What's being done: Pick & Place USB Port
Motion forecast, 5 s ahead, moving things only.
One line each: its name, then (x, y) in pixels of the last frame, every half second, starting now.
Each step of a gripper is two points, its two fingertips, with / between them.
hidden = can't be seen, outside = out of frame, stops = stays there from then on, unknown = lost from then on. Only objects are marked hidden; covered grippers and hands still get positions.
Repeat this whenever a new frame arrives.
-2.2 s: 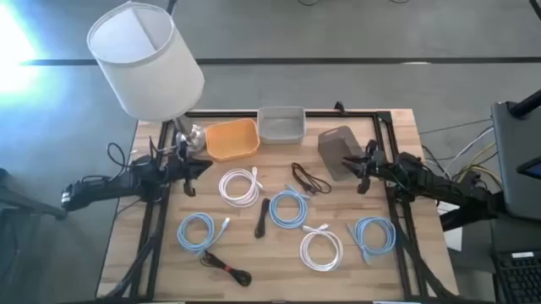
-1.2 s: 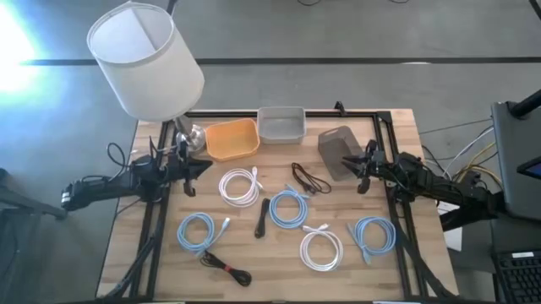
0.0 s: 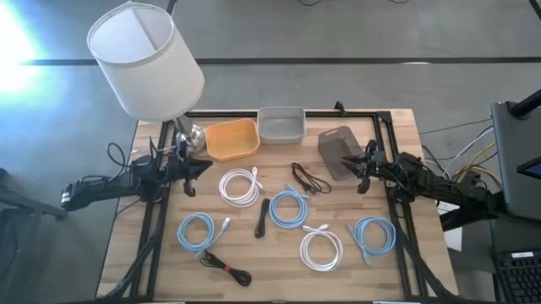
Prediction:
robot's left gripper: (214, 164)/(214, 164) (214, 164)/(214, 164) (214, 164)/(214, 164) (214, 164)/(214, 164) (214, 164)/(214, 164) (214, 164)/(214, 164) (214, 164)/(214, 164) (214, 164)/(214, 164) (215, 164)/(215, 166) (218, 162)/(219, 172) (227, 183)/(227, 191)
robot's right gripper: (341, 162)/(342, 159) (341, 162)/(342, 159) (341, 162)/(342, 159) (341, 162)/(342, 159) (341, 162)/(342, 159) (341, 162)/(342, 159) (341, 162)/(342, 159) (342, 161)/(342, 158) (355, 143)/(357, 140) (347, 139)/(348, 131) (310, 143)/(313, 135)

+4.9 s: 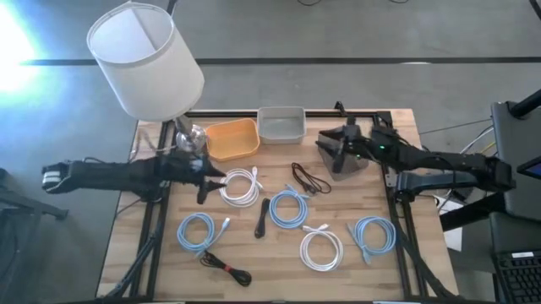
coiled white cable: (239, 187) (239, 187) (239, 187) (241, 176) (245, 160) (233, 132) (227, 126) (231, 131) (234, 135) stops
robot's left gripper: (227, 178)/(227, 186) (235, 191)/(235, 199) (237, 197)/(237, 203) (244, 202)/(244, 203) (247, 177)/(247, 178) (240, 149)/(240, 150) (234, 142)/(235, 143) (233, 143)/(236, 148) (235, 138)/(239, 147) (242, 141)/(246, 150) (248, 147)/(251, 157)
robot's right gripper: (315, 142)/(317, 134) (303, 144)/(306, 137) (302, 145)/(305, 137) (303, 147)/(306, 139) (304, 151)/(307, 143) (305, 152)/(308, 144) (305, 151)/(308, 144) (305, 151)/(308, 144) (305, 151)/(308, 144) (300, 171)/(302, 163) (300, 207)/(300, 199)

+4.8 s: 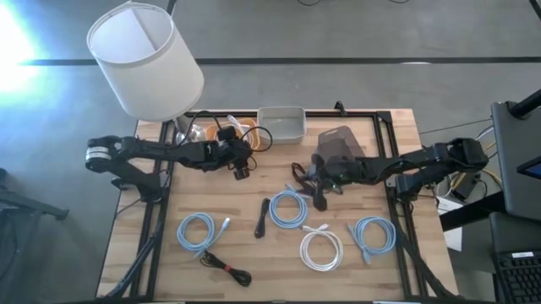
coiled white cable: (321, 249) (321, 249) (321, 249) (322, 248) (320, 242) (302, 218) (297, 197) (306, 187) (299, 178) (287, 170) (277, 162)
robot's left gripper: (246, 144)/(250, 154) (248, 147)/(252, 156) (255, 154)/(258, 163) (261, 166)/(262, 176) (262, 176)/(263, 186) (264, 178)/(266, 187) (265, 178)/(266, 187) (264, 178)/(266, 187) (272, 168)/(275, 177) (272, 165)/(274, 174) (269, 168)/(269, 169)
robot's right gripper: (295, 193)/(295, 184) (311, 226)/(311, 217) (320, 233)/(320, 225) (322, 234)/(323, 227) (322, 232)/(322, 229) (309, 195)/(310, 193) (322, 225)/(323, 222) (328, 180)/(329, 178) (298, 158)/(300, 156) (294, 158)/(296, 156) (289, 166)/(293, 161)

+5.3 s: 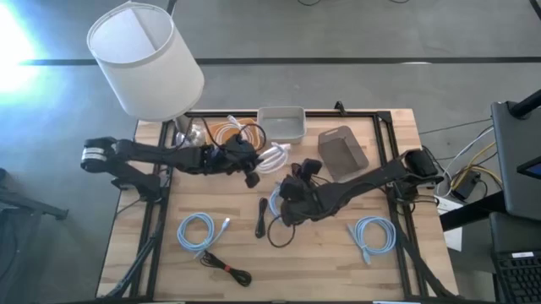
coiled white cable: (270, 158) (249, 142) (241, 141) (233, 139) (234, 138) (234, 137) (232, 138) stops
robot's left gripper: (263, 156)/(263, 158) (239, 143)/(240, 144) (229, 143)/(230, 144) (223, 143)/(224, 144) (221, 140)/(222, 141) (219, 140)/(220, 141) (213, 139)/(215, 141) (208, 136)/(216, 140) (212, 131)/(220, 136) (229, 138)/(233, 145) (229, 138)/(233, 145)
robot's right gripper: (288, 173)/(292, 166) (289, 172)/(293, 164) (288, 172)/(292, 165) (287, 173)/(292, 165) (287, 173)/(291, 165) (287, 173)/(291, 165) (286, 173)/(291, 165) (280, 181)/(284, 173) (279, 198)/(282, 189) (287, 194)/(290, 186) (289, 190)/(291, 183)

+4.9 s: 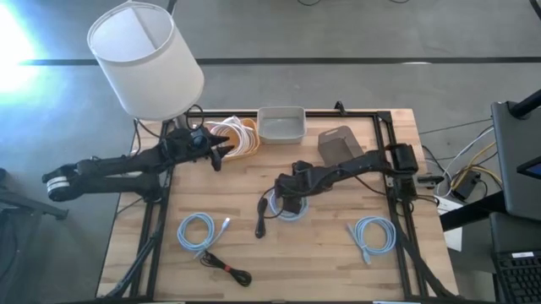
coiled blue cable: (288, 202) (286, 198) (279, 161) (278, 126) (283, 114) (288, 115) (287, 117) stops
robot's left gripper: (229, 138)/(233, 145) (229, 138)/(233, 145) (229, 139)/(233, 146) (229, 139)/(233, 146) (229, 139)/(233, 146) (229, 139)/(233, 146) (229, 140)/(234, 147) (238, 176)/(236, 184) (221, 197)/(220, 205) (203, 209)/(203, 217) (198, 213)/(198, 220)
robot's right gripper: (289, 191)/(292, 184) (287, 184)/(288, 183) (284, 145)/(285, 143) (285, 105)/(286, 103) (293, 104)/(295, 102) (292, 109)/(297, 105) (282, 110)/(287, 104) (274, 138)/(278, 131) (269, 161)/(271, 153) stops

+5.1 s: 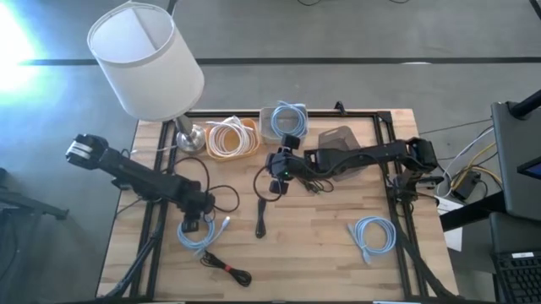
coiled blue cable: (199, 232) (228, 208) (258, 174) (278, 145) (290, 122) stops
robot's left gripper: (200, 213)/(199, 218) (228, 190)/(228, 192) (250, 158)/(250, 159) (271, 128)/(272, 129) (275, 112)/(276, 113) (273, 109)/(276, 110) (267, 108)/(272, 111) (283, 124)/(287, 130) (284, 123)/(288, 128) (281, 116)/(285, 120) (275, 123)/(279, 129)
robot's right gripper: (269, 165)/(271, 157) (286, 173)/(288, 167) (299, 186)/(301, 180) (303, 183)/(305, 177) (304, 183)/(306, 178) (304, 183)/(306, 178) (306, 185)/(308, 181) (307, 189)/(308, 185) (305, 191)/(307, 188) (305, 191)/(307, 188) (309, 200)/(310, 196)

